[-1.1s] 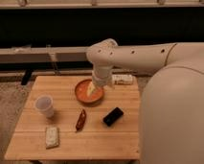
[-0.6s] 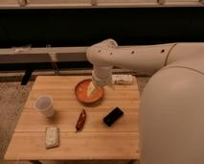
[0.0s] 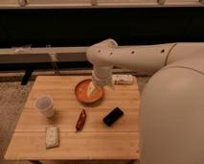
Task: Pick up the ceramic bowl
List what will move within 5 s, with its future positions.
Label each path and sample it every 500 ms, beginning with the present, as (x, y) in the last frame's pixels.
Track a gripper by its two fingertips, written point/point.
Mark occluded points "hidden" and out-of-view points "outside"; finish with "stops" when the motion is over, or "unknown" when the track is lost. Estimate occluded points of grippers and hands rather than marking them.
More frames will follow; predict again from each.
robot's right gripper: (90, 98)/(110, 90) (90, 98)/(110, 90) (93, 99)/(113, 92) (97, 98)/(116, 93) (95, 99)/(114, 94) (95, 98)/(114, 93) (95, 98)/(113, 93) (94, 97)/(113, 94) (95, 97)/(113, 95) (94, 98)/(112, 96) (99, 99)/(107, 98)

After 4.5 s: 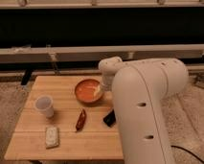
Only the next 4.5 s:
orange ceramic bowl: (89, 91) (90, 93) (90, 95) (88, 96) (87, 97) (88, 97) (87, 96) (86, 95) (85, 94) (85, 93)
robot's right gripper: (94, 98)/(112, 96) (99, 99)/(107, 98) (101, 99)/(104, 99) (99, 95)/(102, 95) (97, 93)/(101, 92) (97, 92)/(101, 91) (97, 90)/(100, 90) (96, 89)/(99, 89) (95, 88)/(98, 88) (94, 88)/(98, 87)

